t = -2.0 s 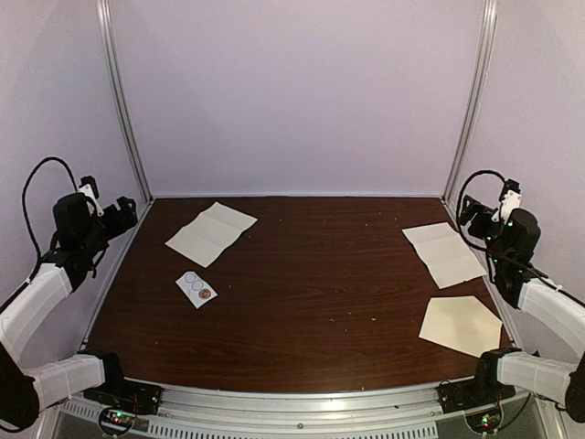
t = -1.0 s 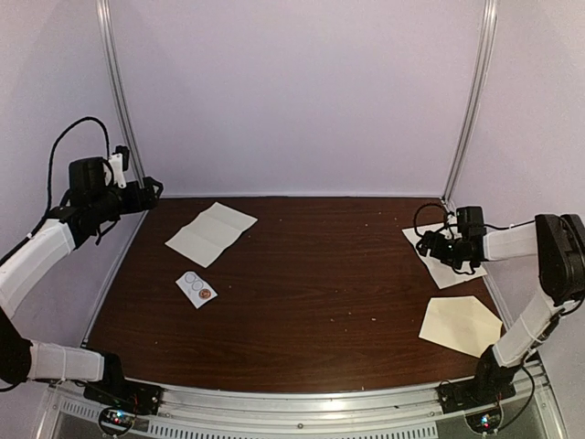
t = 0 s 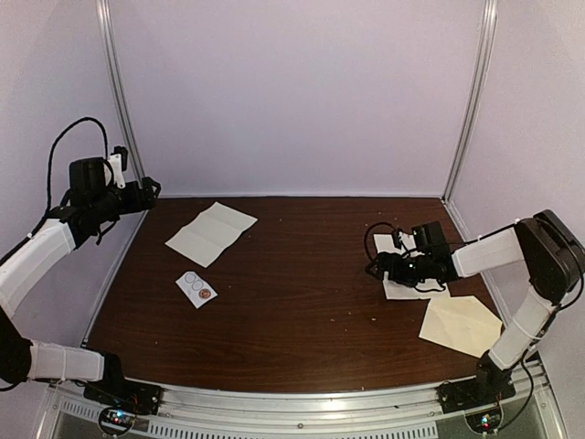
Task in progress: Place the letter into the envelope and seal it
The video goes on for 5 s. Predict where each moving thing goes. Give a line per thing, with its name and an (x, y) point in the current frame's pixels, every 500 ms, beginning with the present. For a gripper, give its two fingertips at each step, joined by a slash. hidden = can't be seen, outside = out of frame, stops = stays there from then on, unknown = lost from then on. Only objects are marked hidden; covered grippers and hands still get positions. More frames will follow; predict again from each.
white creased letter: (410, 265) (382, 272) (382, 273) (382, 273) (376, 273) (347, 274) (347, 274) (347, 274) (347, 274) (343, 274) (347, 267)
robot's left gripper: (130, 193)/(159, 187) (123, 195)/(154, 187) (135, 192)/(164, 188) (140, 191)/(168, 188) (141, 191)/(168, 188) (153, 195)/(179, 193) (242, 248)/(265, 247) (290, 268)/(302, 267) (300, 282)/(309, 282) (305, 286)/(312, 286) (296, 281)/(305, 281)
robot's right gripper: (367, 270)/(389, 276) (322, 267)/(346, 273) (387, 221)/(411, 230) (403, 260)/(425, 271) (393, 267)/(412, 276) (374, 269)/(391, 278) (382, 258)/(396, 267) (379, 259)/(389, 267) (372, 259)/(380, 266) (365, 257)/(369, 261) (368, 249)/(368, 249)

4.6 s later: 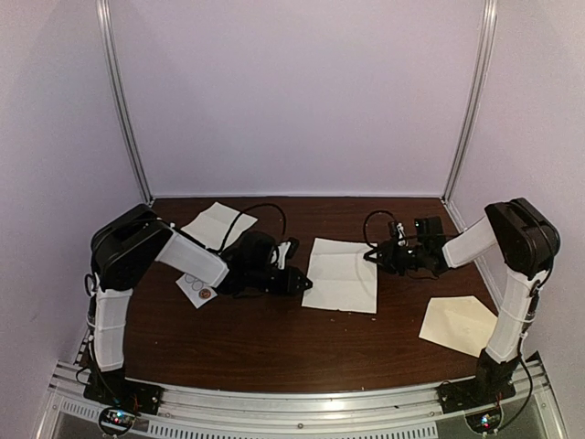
white creased letter: (342, 274) (348, 265) (344, 259) (315, 263) (307, 271) (302, 276) (302, 276) (302, 276) (304, 281) (306, 284) (311, 278)
robot's left gripper: (306, 286)/(312, 286) (291, 274)/(302, 274) (245, 193)/(267, 204) (266, 221)/(277, 248) (278, 247)/(281, 261) (282, 254)/(284, 268) (286, 263)/(288, 273) (287, 271)/(287, 272) (288, 277)/(288, 277) (288, 280)/(287, 281) (285, 277)/(285, 285)
robot's right gripper: (365, 256)/(368, 260) (369, 245)/(369, 245) (355, 219)/(355, 219) (318, 235)/(318, 235) (307, 249)/(307, 249) (307, 253)/(307, 253) (306, 254)/(306, 254) (308, 252)/(313, 243) (315, 240)/(322, 215) (311, 261)/(312, 251) (320, 243)/(320, 243)

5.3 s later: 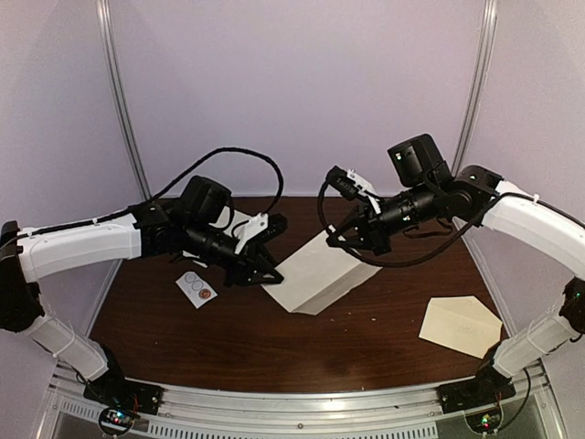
white creased letter: (322, 271) (328, 273) (331, 272) (327, 273) (319, 278) (307, 264) (281, 231) (270, 218) (273, 226) (274, 230) (276, 235)
robot's left gripper: (281, 273)/(282, 281) (279, 277)/(279, 278) (276, 275)/(277, 280) (280, 268)/(281, 285) (303, 253)/(305, 271) (307, 273)/(307, 273) (264, 219)/(264, 219) (263, 214)/(264, 214) (269, 224)/(269, 224) (271, 230)/(271, 230) (268, 215)/(269, 238)
robot's right gripper: (329, 242)/(329, 242) (333, 243)/(333, 243) (338, 240)/(338, 240) (337, 243)/(337, 243) (326, 251)/(326, 251) (319, 241)/(330, 222) (338, 183)/(362, 183) (292, 214)/(310, 211) (281, 224)/(293, 220) (280, 228)/(282, 224) (283, 225)/(283, 225)

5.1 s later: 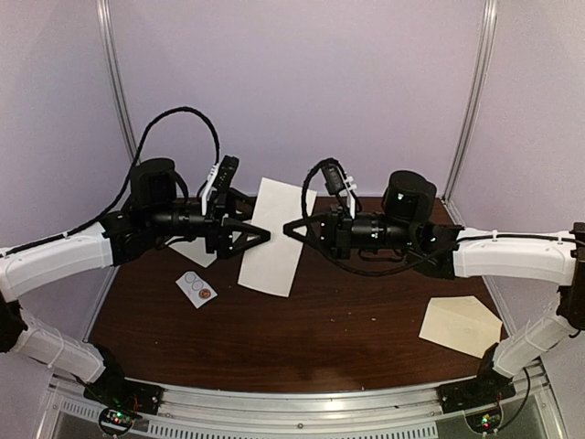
white creased letter: (277, 237) (280, 244) (276, 232) (271, 221) (272, 219) (258, 213) (226, 206) (227, 209) stops
cream envelope: (460, 326) (460, 326) (460, 326) (460, 326) (460, 326) (460, 326) (460, 326) (456, 325) (446, 323) (424, 314) (422, 314)
robot's left gripper: (267, 211)/(269, 236) (277, 239)/(276, 244) (269, 229)/(269, 229) (266, 219)/(265, 219) (266, 218)/(266, 219) (241, 201)/(241, 201) (221, 203)/(221, 203) (223, 207)/(223, 207) stops
robot's right gripper: (284, 229)/(284, 229) (284, 240)/(284, 240) (287, 247)/(291, 239) (281, 251)/(281, 250) (283, 247)/(284, 246) (316, 228)/(343, 223) (418, 260)/(450, 273) (415, 298)/(443, 317) (401, 298)/(426, 318) (369, 289)/(394, 309) (416, 246)/(443, 263)

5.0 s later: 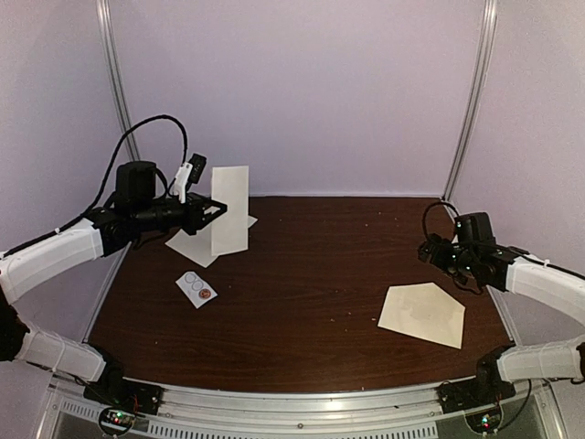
white creased letter: (230, 210) (232, 209) (233, 209) (234, 210) (234, 210) (234, 210) (235, 210) (242, 213) (279, 262) (292, 279) (294, 280)
cream envelope: (422, 314) (422, 314) (412, 316) (394, 316) (385, 313) (369, 306) (334, 297) (314, 294) stops
robot's left gripper: (225, 208)/(225, 208) (227, 206)/(227, 206) (228, 207)/(228, 207) (229, 208)/(229, 208) (229, 208)/(229, 208) (229, 208)/(229, 208) (229, 208)/(229, 208) (234, 208)/(234, 208) (278, 261)/(278, 261) (286, 289)/(286, 289) (289, 287)/(287, 292)
robot's right gripper: (419, 248)/(447, 265) (438, 276)/(464, 293) (433, 293)/(457, 311) (406, 314)/(426, 328) (407, 310)/(421, 315) (397, 307)/(397, 307) (352, 293)/(352, 293) (329, 274)/(357, 281) (327, 231)/(347, 222) (305, 271)/(317, 256) (303, 270)/(303, 270)

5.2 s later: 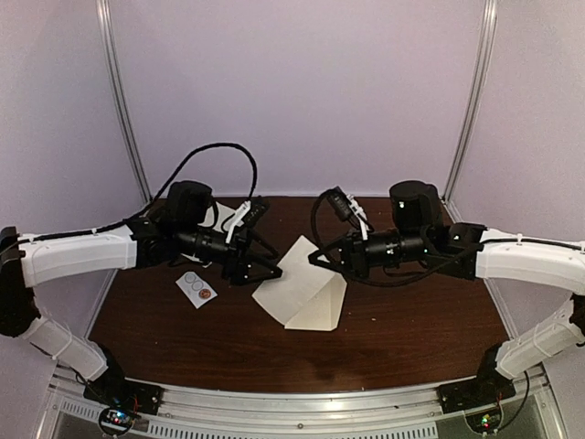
white creased letter: (295, 280) (291, 231) (287, 213) (289, 226) (296, 265) (304, 302) (306, 308) (316, 291) (333, 271) (342, 270) (340, 279)
robot's left gripper: (278, 255)/(281, 273) (238, 219)/(248, 227) (245, 221)/(243, 225) (246, 231)/(246, 231) (264, 261)/(264, 261) (270, 292)/(270, 292) (272, 294)/(272, 294) (275, 275)/(275, 282) (263, 241)/(279, 252) (288, 267)/(302, 271) (286, 285)/(300, 289)
robot's right gripper: (309, 260)/(309, 260) (321, 206)/(321, 206) (326, 199)/(326, 199) (328, 208)/(331, 204) (335, 218)/(353, 204) (315, 289)/(319, 270) (300, 302)/(301, 294) (299, 283)/(299, 283) (341, 255)/(341, 255) (348, 255)/(348, 255) (346, 266)/(346, 266)

